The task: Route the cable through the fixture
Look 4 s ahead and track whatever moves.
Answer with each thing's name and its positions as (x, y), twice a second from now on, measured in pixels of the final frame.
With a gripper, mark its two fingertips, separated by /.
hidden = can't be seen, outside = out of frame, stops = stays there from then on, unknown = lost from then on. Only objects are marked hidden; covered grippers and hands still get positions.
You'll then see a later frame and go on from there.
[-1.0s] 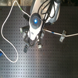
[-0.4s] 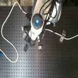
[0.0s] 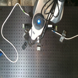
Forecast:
white cable: (36, 23) (37, 23) (40, 23) (41, 24) (41, 24) (41, 24) (41, 24) (40, 24) (39, 23)
robot's right gripper: (39, 30)/(40, 29) (40, 28)/(41, 28) (44, 28)/(44, 28) (46, 29)/(47, 29) (44, 29)/(45, 30) (43, 29)/(44, 29) (44, 29)/(44, 29) (43, 28)/(44, 29) (41, 27)/(42, 28)

